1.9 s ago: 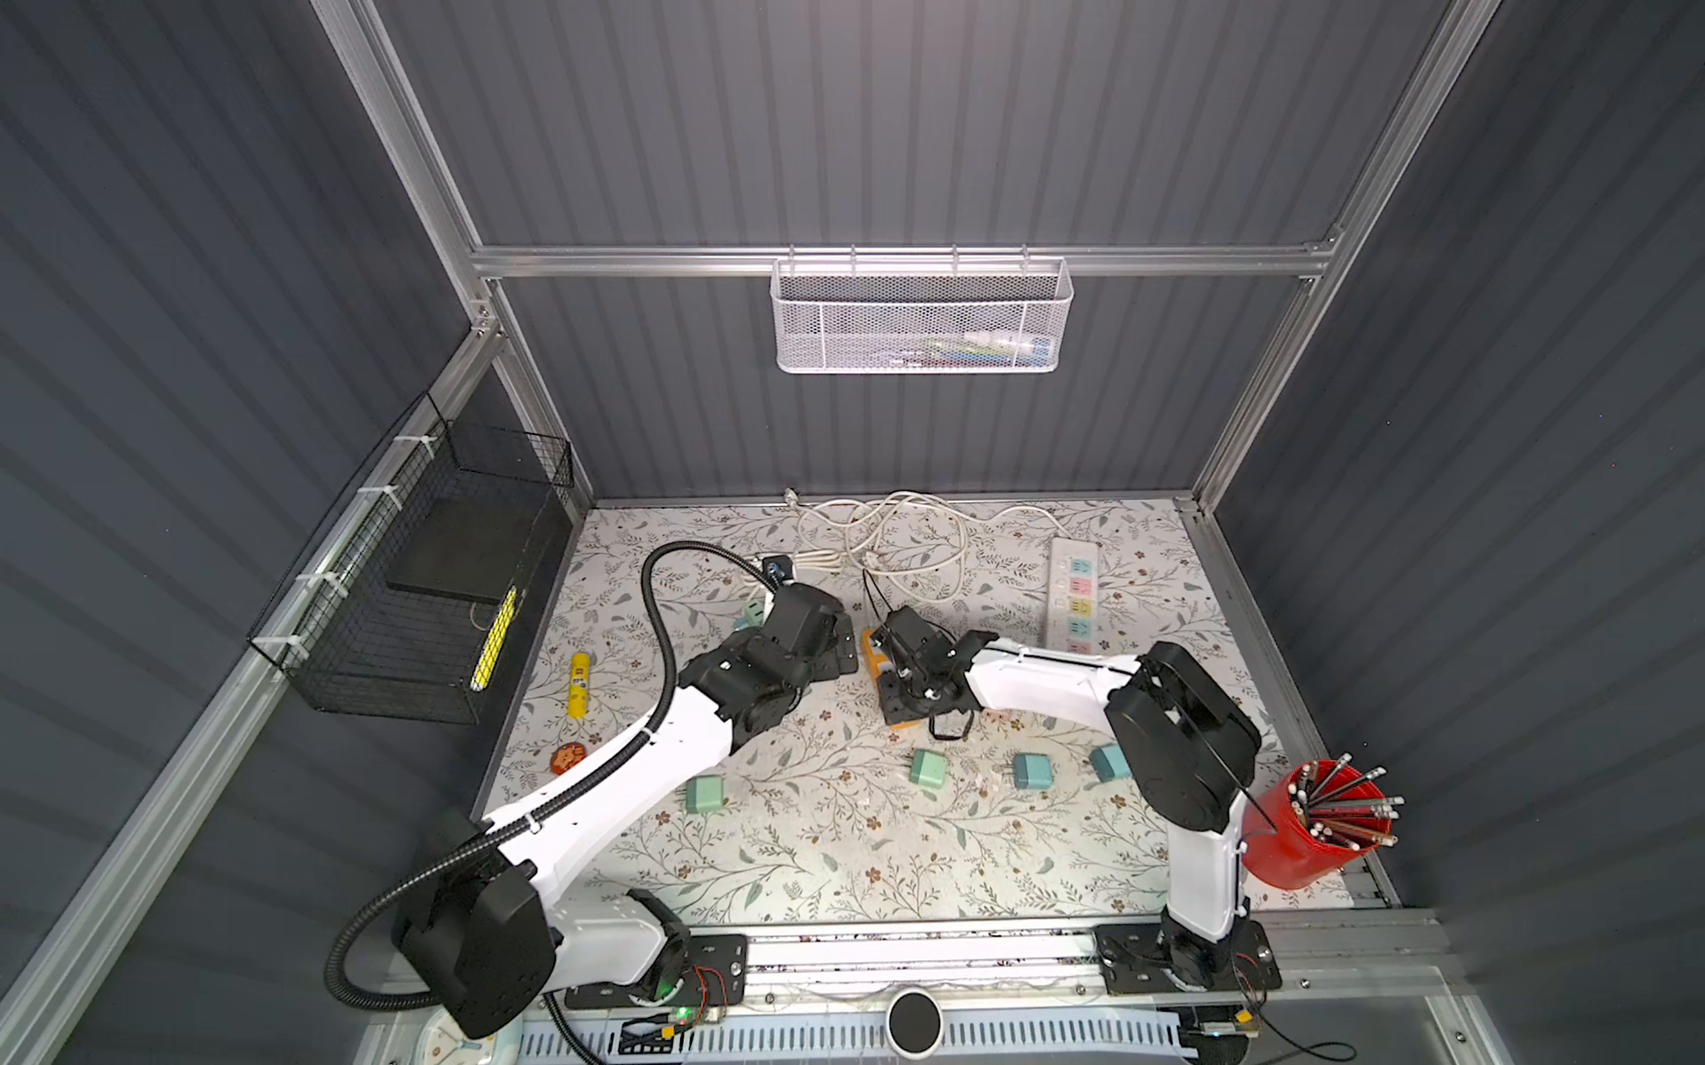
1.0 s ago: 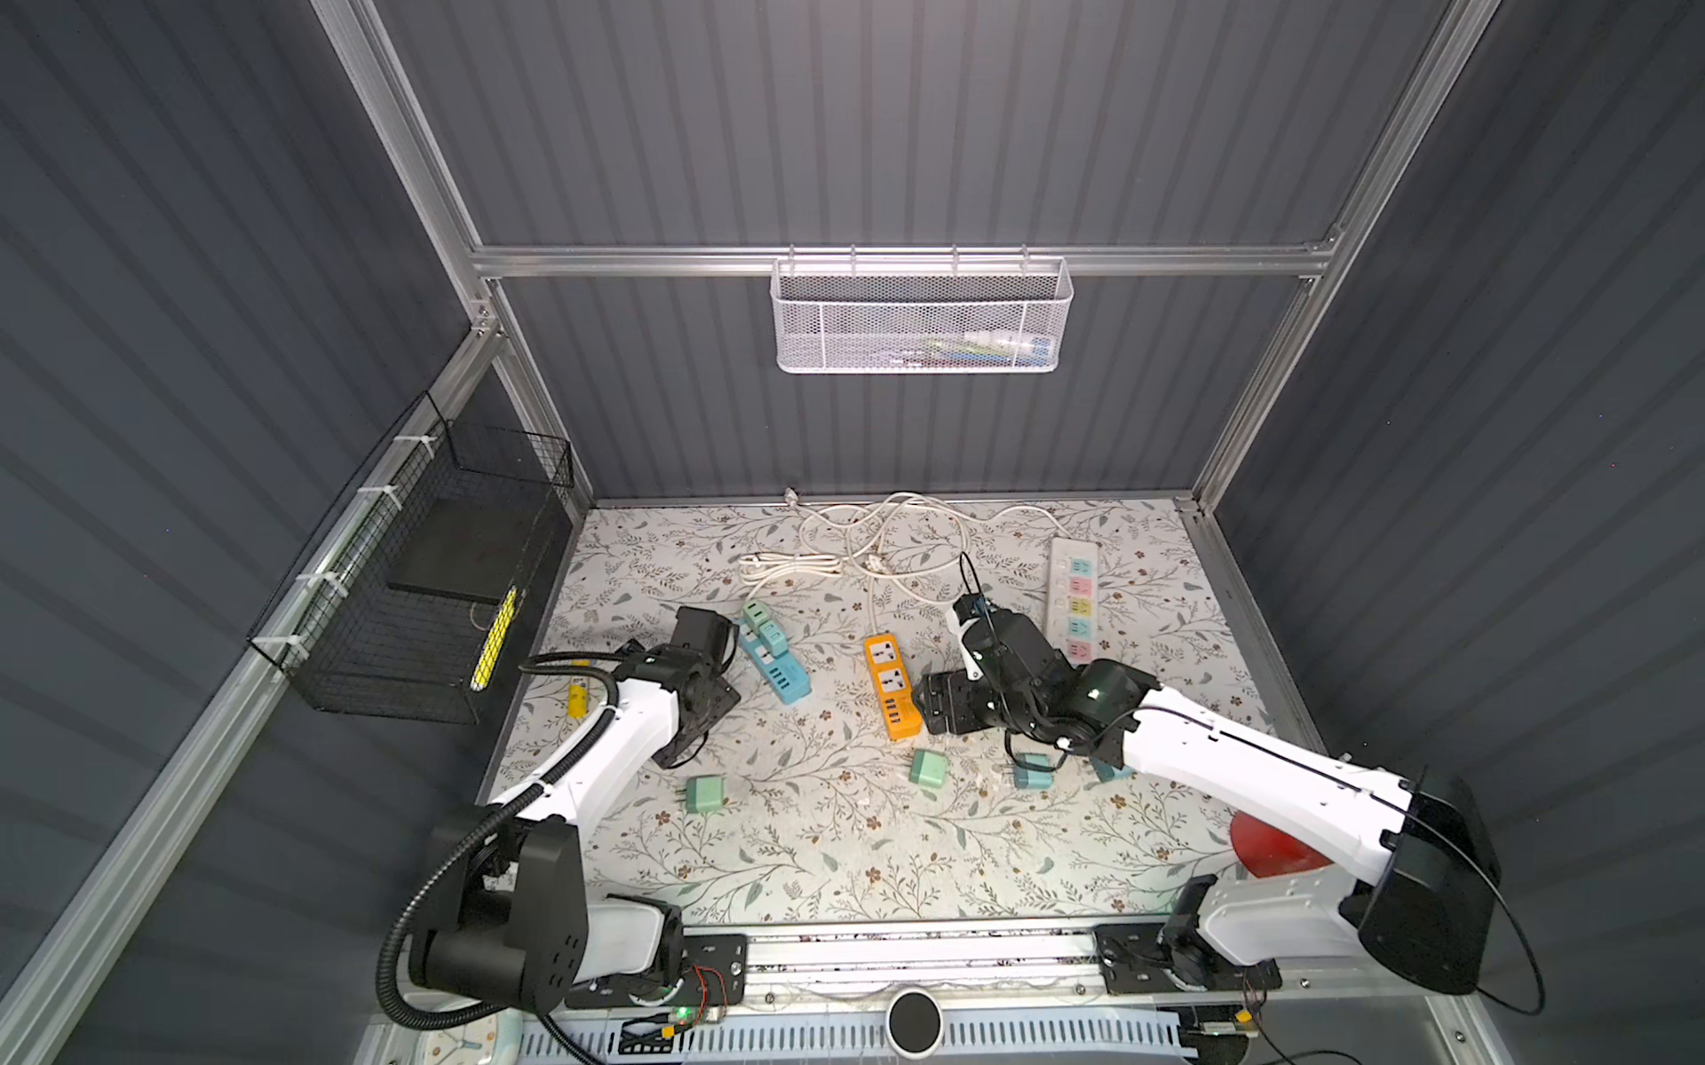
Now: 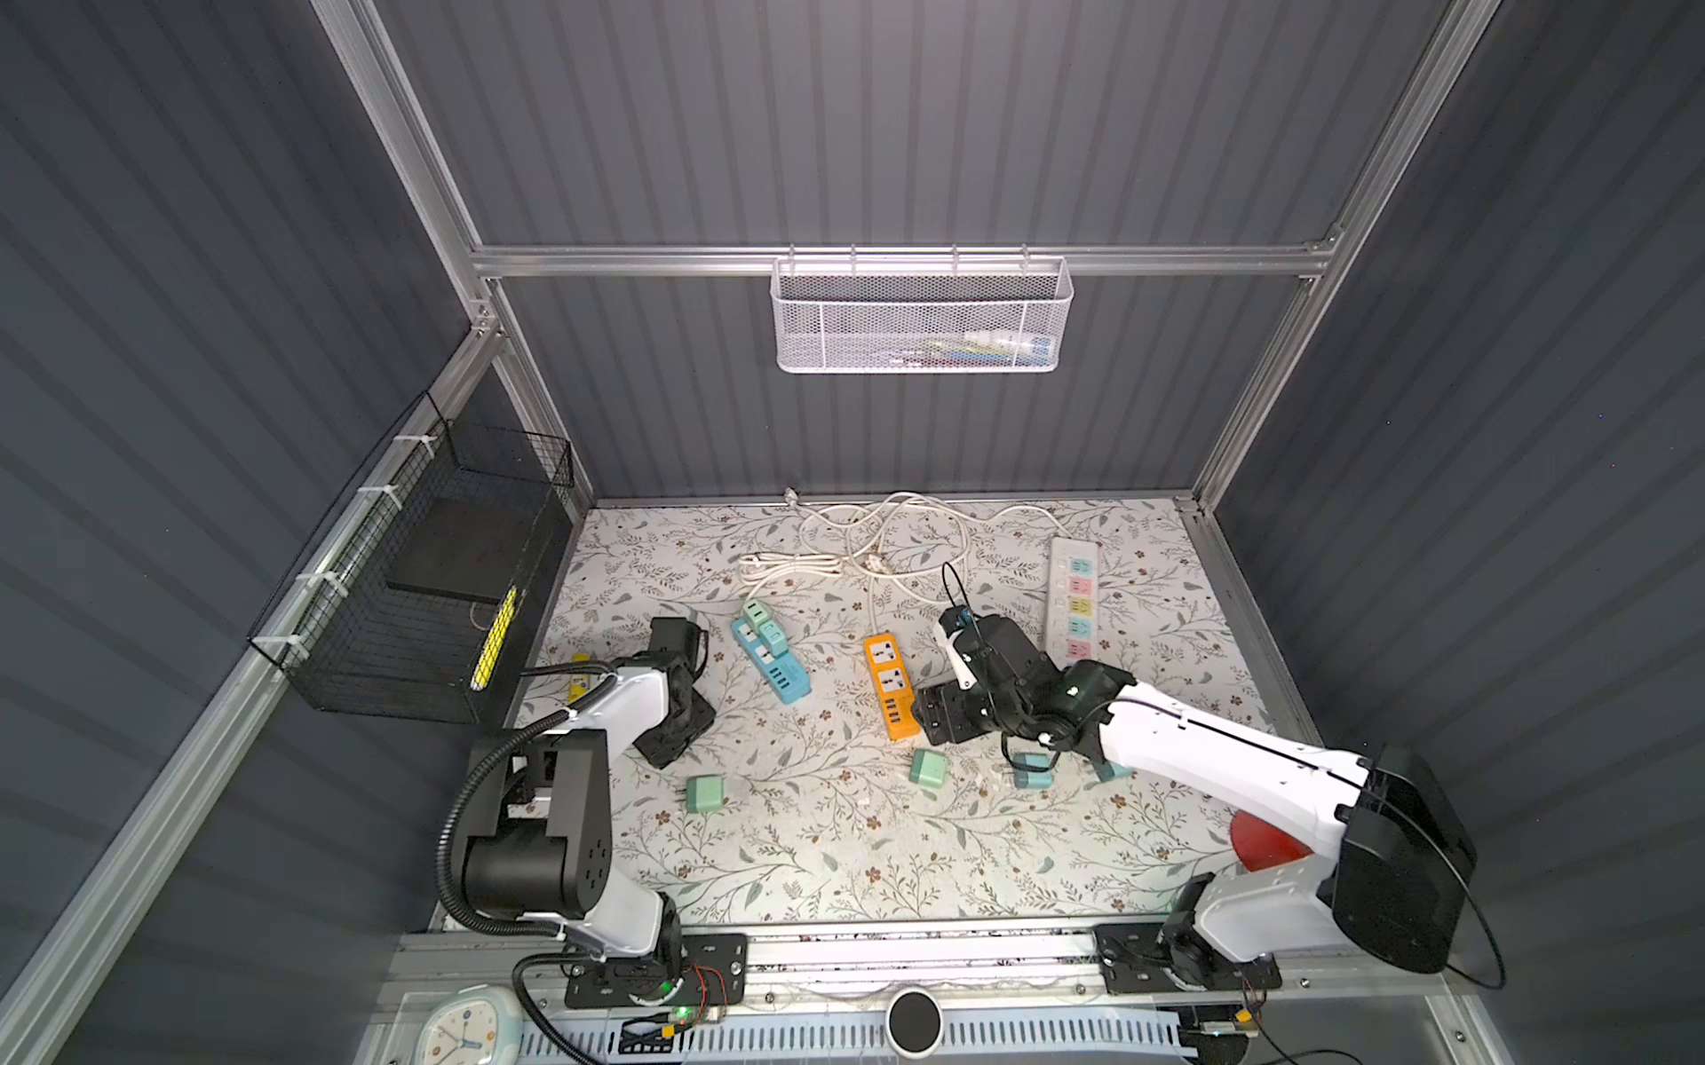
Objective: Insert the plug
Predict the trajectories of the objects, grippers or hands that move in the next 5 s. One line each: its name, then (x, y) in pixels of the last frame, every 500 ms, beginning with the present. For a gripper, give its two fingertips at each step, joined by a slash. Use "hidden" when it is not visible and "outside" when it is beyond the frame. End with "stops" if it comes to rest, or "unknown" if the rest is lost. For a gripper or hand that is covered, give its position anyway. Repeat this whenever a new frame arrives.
robot's left gripper: (663, 754)/(689, 731) (672, 737)/(696, 719) (807, 732)/(836, 732) (805, 788)/(841, 795) (795, 800)/(833, 810) (806, 793)/(838, 804) (835, 747)/(862, 757) (891, 683)/(914, 703) (903, 682)/(924, 704) (877, 655)/(926, 696) (761, 665)/(833, 670)
robot's right gripper: (913, 707)/(961, 691) (917, 692)/(964, 679) (965, 661)/(1012, 661) (947, 670)/(993, 671) (937, 655)/(982, 657) (935, 658)/(978, 660) (935, 665)/(976, 666) (941, 660)/(968, 656) (900, 689)/(918, 683) (901, 676)/(913, 673) (907, 642)/(921, 638)

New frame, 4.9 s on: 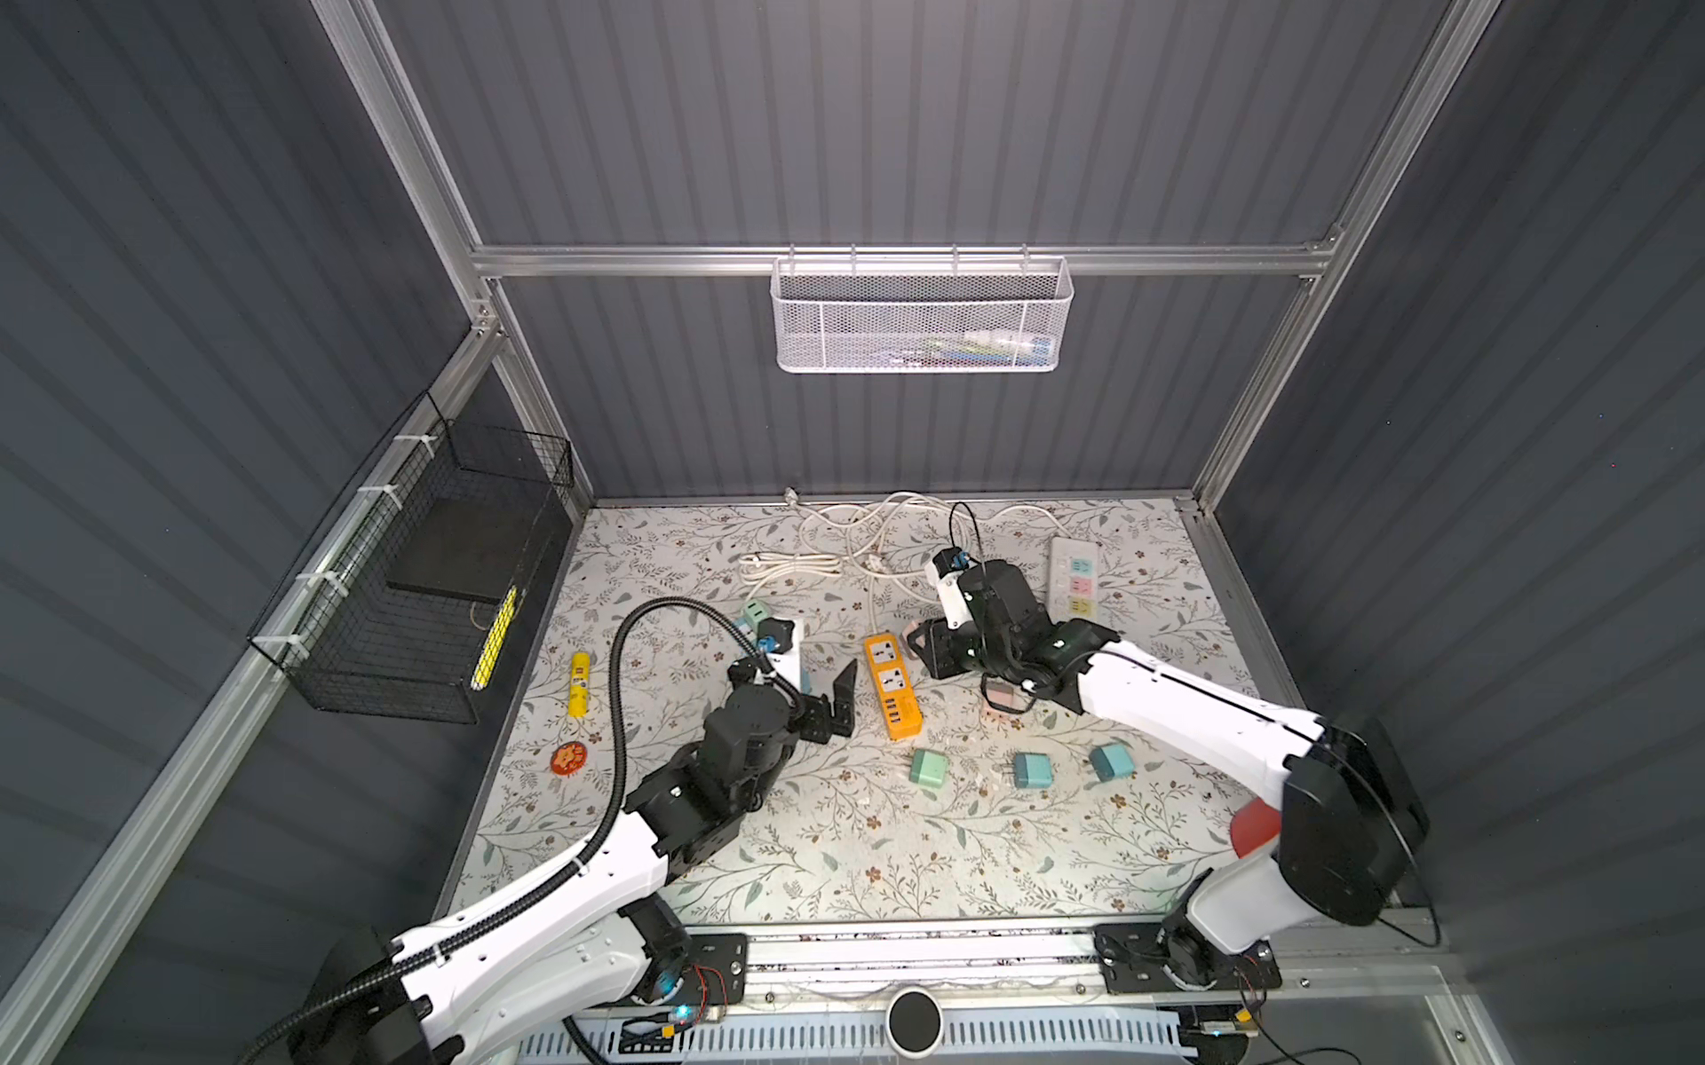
robot's left gripper: (784, 649)/(856, 664) (744, 675)/(817, 673) (744, 679)/(817, 678) (739, 681)/(812, 678) (735, 695)/(807, 687) (711, 705)/(783, 693) (701, 705)/(776, 692) (697, 701)/(772, 685) (674, 706)/(741, 679) (705, 766)/(778, 746) (686, 758)/(753, 731)
robot's right gripper: (910, 638)/(924, 634) (901, 648)/(914, 644) (889, 633)/(904, 630) (887, 639)/(901, 635) (886, 644)/(901, 641) (873, 666)/(905, 657) (881, 614)/(922, 604) (889, 633)/(926, 625) (899, 626)/(941, 617) (945, 682)/(992, 673) (947, 705)/(999, 698)

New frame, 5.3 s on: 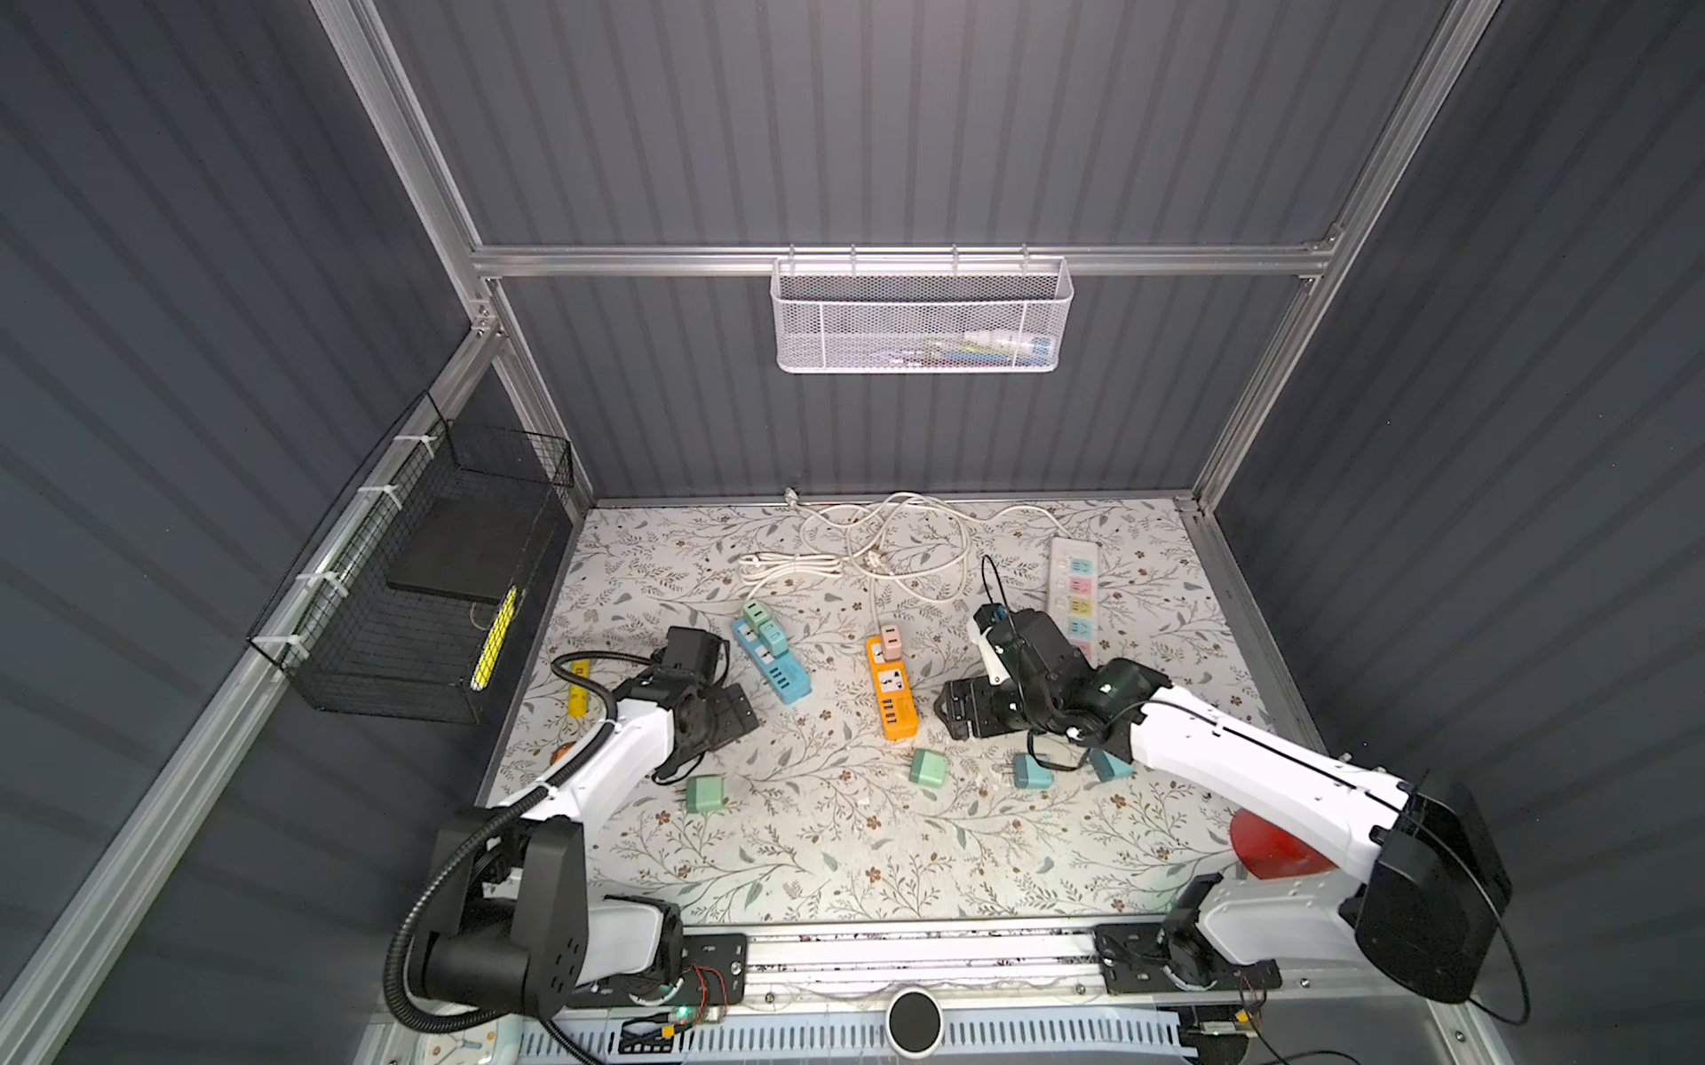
green plug adapter: (703, 793) (703, 793) (703, 793) hidden (714, 785) (719, 785) hidden hidden hidden hidden (920, 676)
robot's left gripper: (683, 753)/(743, 720) (678, 778)/(740, 745) (689, 796)/(750, 764) (729, 810)/(787, 779) (703, 755)/(769, 723) (697, 773)/(759, 745) (707, 799)/(769, 774) (716, 802)/(750, 789) (724, 772)/(754, 765) (873, 686)/(899, 697) (909, 680)/(933, 699)
robot's right gripper: (936, 704)/(989, 695) (935, 702)/(989, 692) (940, 698)/(994, 689) (945, 702)/(1000, 692) (947, 701)/(1003, 690) (950, 709)/(1009, 699) (943, 710)/(1002, 700) (941, 712)/(998, 701) (940, 710)/(995, 698) (943, 675)/(980, 671) (928, 673)/(949, 671)

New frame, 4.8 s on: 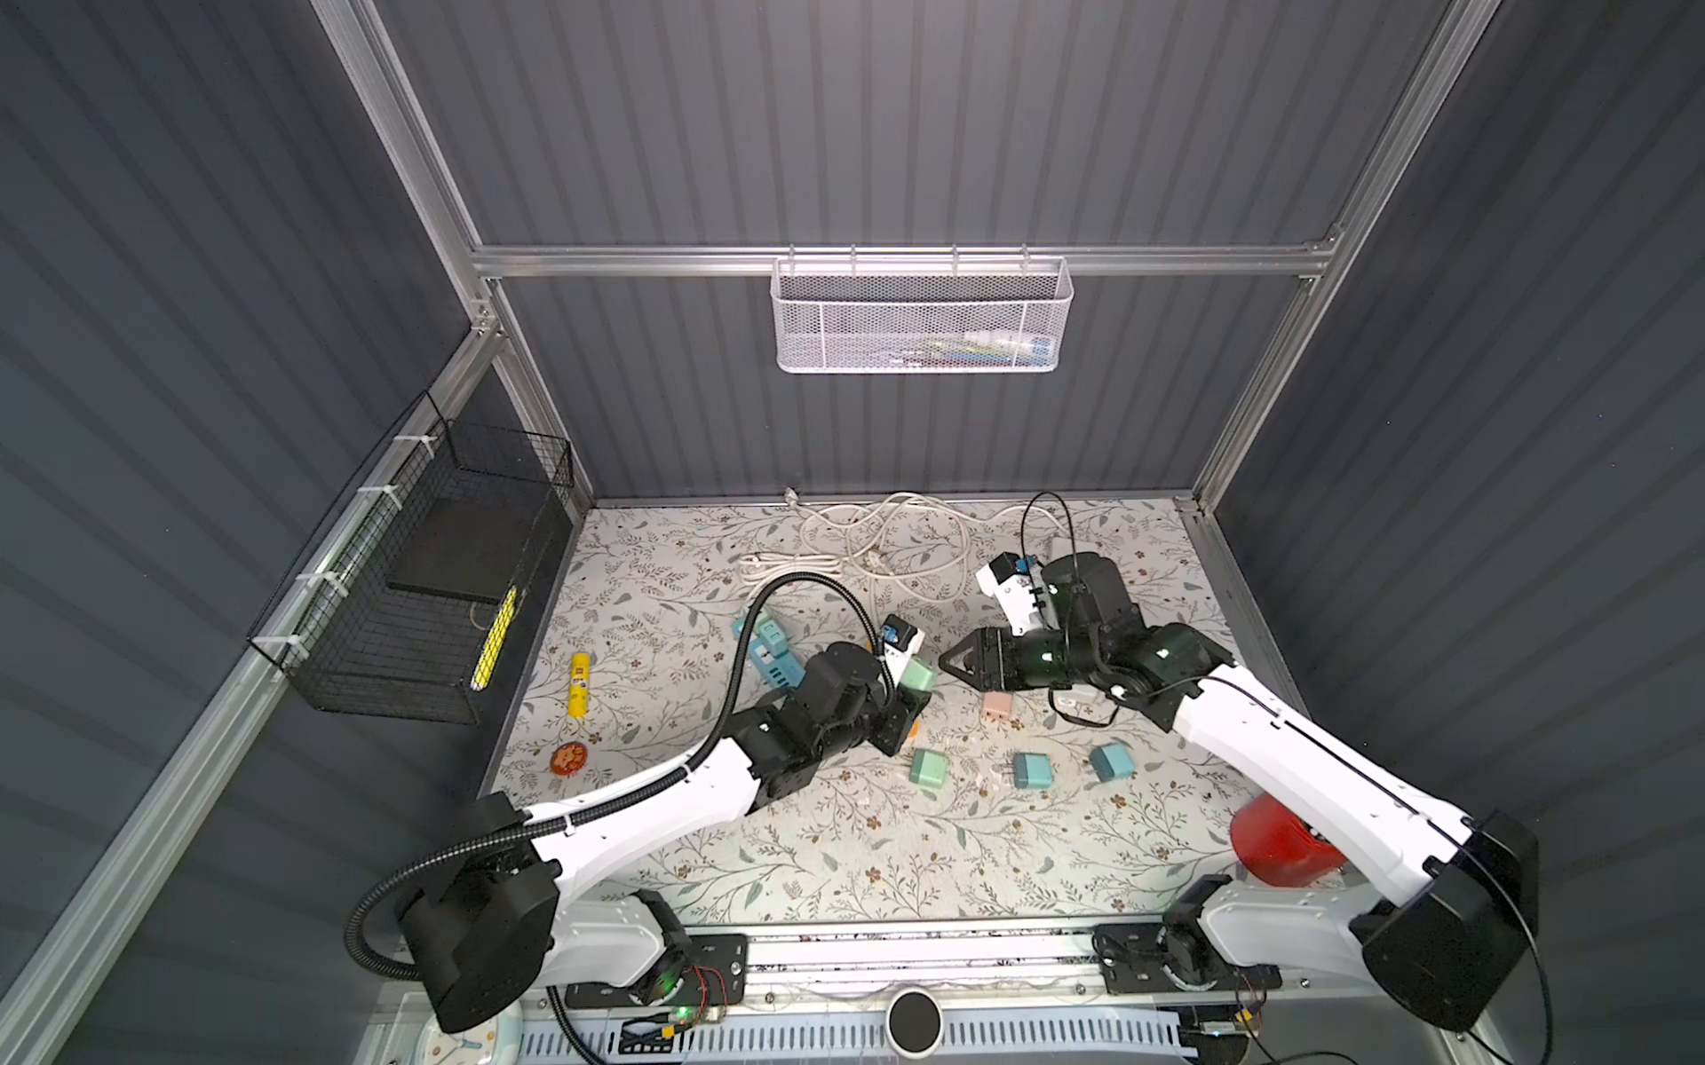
robot's left gripper: (903, 680)/(928, 697) (913, 679)/(937, 698) (919, 674)/(943, 694) (809, 673)/(875, 696) (746, 717)/(816, 712) (742, 716)/(812, 707) (740, 722)/(811, 713) (735, 722)/(806, 713) (724, 729)/(795, 720) stops
robot's right gripper: (941, 662)/(962, 660) (919, 679)/(937, 679) (916, 673)/(927, 672) (922, 653)/(935, 652) (904, 682)/(919, 679) (892, 659)/(907, 656) (893, 662)/(908, 659) (888, 665)/(903, 662) (883, 667)/(899, 665) (860, 649)/(908, 639) (885, 635)/(932, 627)

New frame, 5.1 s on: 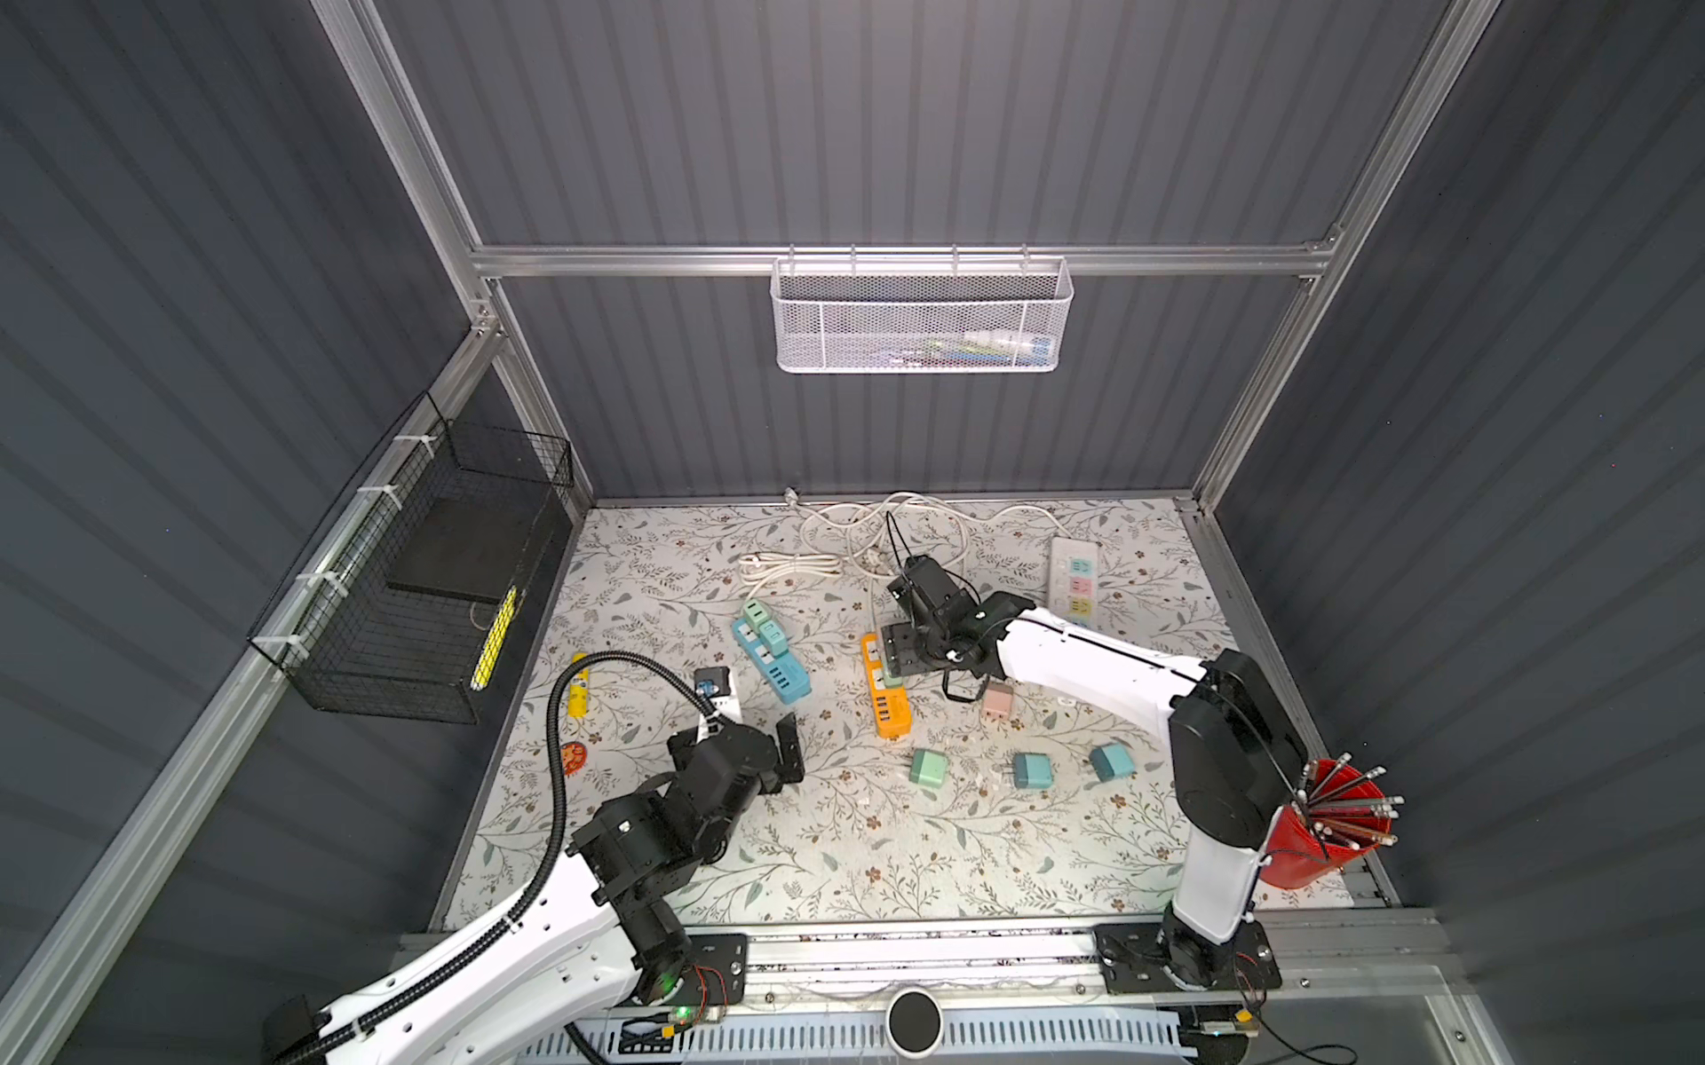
green plug adapter: (892, 671) (887, 668) (879, 663) (870, 657) (863, 652) hidden hidden hidden hidden (863, 652) (863, 652)
orange power strip: (887, 684) (882, 682) (873, 676) (865, 670) stops
white power strip: (1071, 618) (1071, 618) (1071, 618) (1071, 618) (1071, 618) (1071, 618) (1061, 618) (1019, 623) (998, 636) stops
pink plug adapter: (996, 700) (996, 700) (996, 700) (996, 700) (996, 700) (996, 700) (995, 701) (985, 710) (970, 733) stops
robot's left gripper: (719, 726)/(793, 720) (713, 731)/(787, 724) (707, 724)/(783, 715) (700, 704)/(777, 691) (741, 669)/(819, 666) (829, 633)/(901, 643) (827, 620)/(896, 627) (825, 625)/(894, 634) (829, 651)/(891, 656) (873, 709)/(925, 726) (851, 723)/(898, 733)
robot's right gripper: (890, 647)/(935, 639) (890, 656)/(933, 651) (867, 646)/(907, 643) (871, 647)/(921, 642) (1022, 594)/(1084, 607) (1048, 631)/(1105, 648) (1046, 638)/(1096, 655) (987, 648)/(1034, 654) (970, 662)/(1027, 669) (1001, 665)/(1059, 672) (1040, 690)/(1101, 705)

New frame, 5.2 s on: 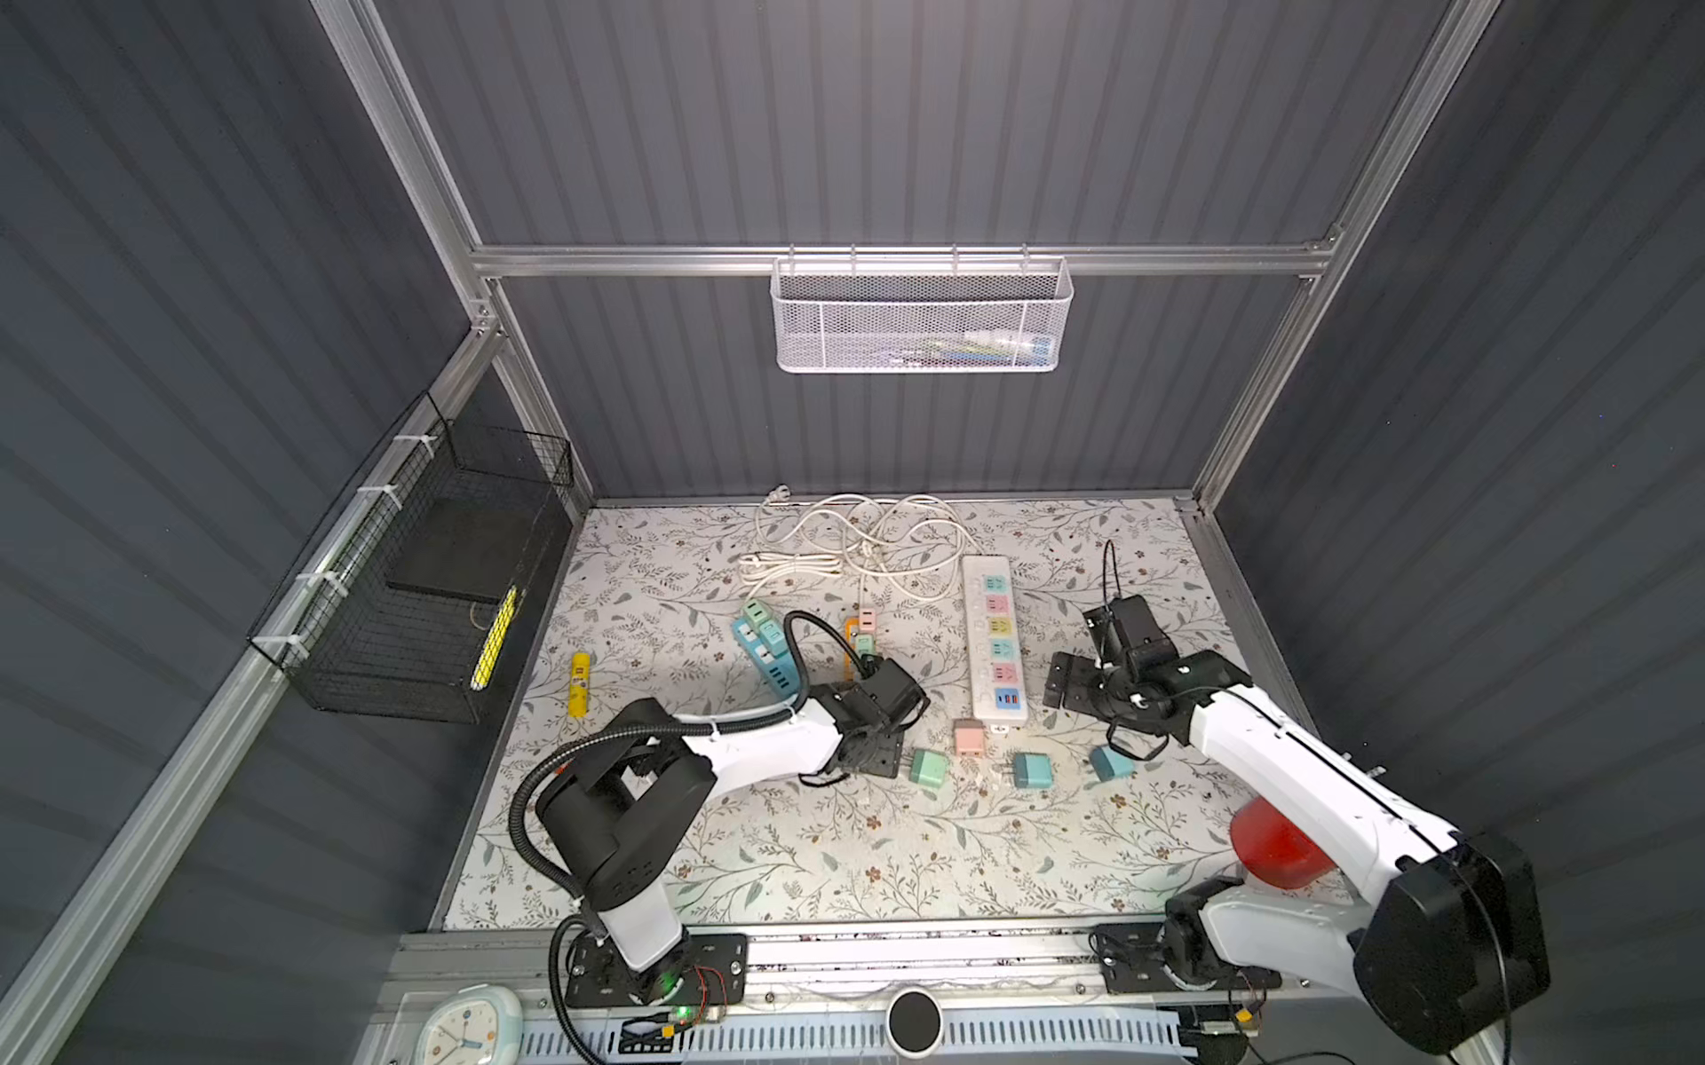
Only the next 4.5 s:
green plug adapter: (927, 769) (929, 769) (931, 769) (936, 771) (945, 775) (951, 777) hidden hidden hidden (943, 714)
robot's left gripper: (842, 744)/(888, 753) (857, 751)/(899, 759) (852, 748)/(895, 754) (866, 743)/(903, 748) (884, 775)/(925, 782) (930, 755)/(977, 771) (929, 783)/(970, 804) (935, 775)/(961, 789) (923, 751)/(948, 770) (926, 705)/(951, 727)
robot's right gripper: (1049, 681)/(1110, 698) (1042, 676)/(1098, 692) (1039, 661)/(1096, 676) (1032, 659)/(1088, 673) (1024, 663)/(1079, 677) (1044, 668)/(1095, 680) (1054, 673)/(1104, 685) (1050, 674)/(1100, 685) (1039, 676)/(1078, 683) (962, 677)/(991, 670)

